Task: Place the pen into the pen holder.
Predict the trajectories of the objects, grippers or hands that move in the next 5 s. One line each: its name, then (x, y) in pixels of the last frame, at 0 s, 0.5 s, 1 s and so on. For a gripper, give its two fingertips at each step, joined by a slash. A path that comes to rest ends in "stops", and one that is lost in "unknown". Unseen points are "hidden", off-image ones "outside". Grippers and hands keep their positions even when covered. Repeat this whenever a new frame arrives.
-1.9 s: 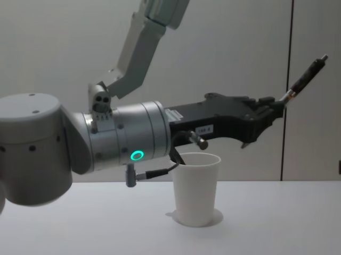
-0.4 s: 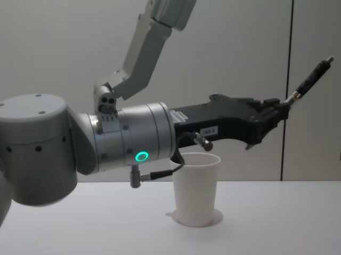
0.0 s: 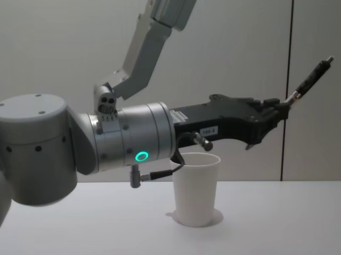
right gripper: outside outside outside (338, 99)/(340, 125) (326, 96)/(339, 123) (310, 94)/(329, 120) (302, 89)/(321, 116) (299, 82)/(317, 111) (295, 76)/(313, 105) (292, 72)/(309, 102) (297, 58)/(313, 90)

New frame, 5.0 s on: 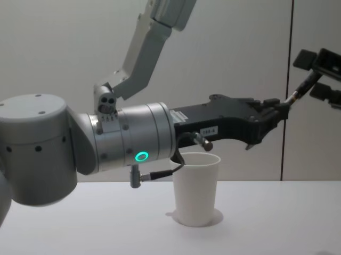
black and silver pen: (290, 103) (290, 103) (290, 103) (290, 103) (290, 103) (292, 100) (294, 98) (295, 99) (302, 101) (312, 97) (315, 91)
left gripper: (277, 105)/(286, 110) (277, 105)/(286, 110) (277, 105)/(286, 110) (277, 105)/(286, 110) (277, 105)/(286, 110) (277, 104)/(287, 110) (273, 104)/(293, 114) (266, 100)/(303, 118) (261, 98)/(307, 121) stops
right gripper: (297, 58)/(313, 90) (306, 56)/(323, 88) (301, 61)/(317, 91) (299, 66)/(311, 89) (303, 69)/(309, 80) (308, 67)/(312, 76) (310, 65)/(314, 74) (310, 67)/(314, 75) (315, 68)/(319, 74) (324, 64)/(328, 70) (325, 60)/(329, 65)

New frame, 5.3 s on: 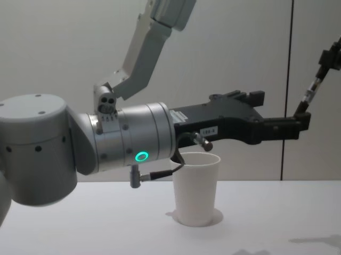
black and silver pen: (314, 88) (302, 89) (290, 91) (280, 92) (267, 93) (255, 94) (245, 98) (235, 101) (226, 104) (219, 111) (210, 139)
right gripper: (322, 57)/(326, 62) (309, 61)/(313, 64) (297, 65)/(301, 68) (285, 68)/(289, 69) (272, 70)/(276, 70) (259, 72)/(263, 71) (248, 76)/(253, 75) (238, 79)/(243, 78) (229, 83)/(233, 81) (221, 89)/(226, 87) (215, 100)/(219, 94)

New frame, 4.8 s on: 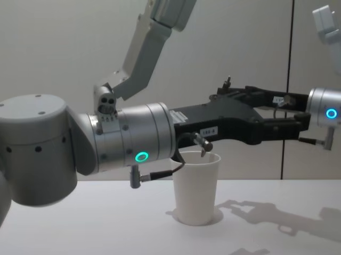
black and silver pen: (216, 116) (198, 184) stops
right gripper: (218, 95)/(223, 92) (209, 110)/(212, 99) (210, 112)/(215, 98) (223, 112)/(228, 97) (247, 102)/(252, 95) (278, 101)/(300, 103) (307, 112)/(334, 113) (327, 121)/(340, 124) (336, 125)/(340, 129) (338, 126)/(340, 130) (334, 129)/(340, 136)

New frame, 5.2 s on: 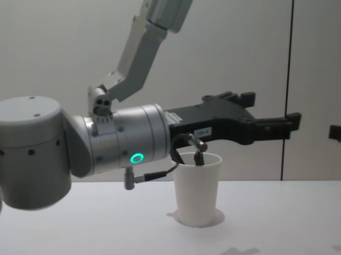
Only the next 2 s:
left gripper: (252, 99)/(298, 121) (219, 103)/(264, 122) (186, 106)/(232, 124) (154, 110)/(201, 126) (135, 112)/(183, 128)
right gripper: (330, 132)/(340, 140) (310, 136)/(340, 148) (294, 140)/(340, 154) stops

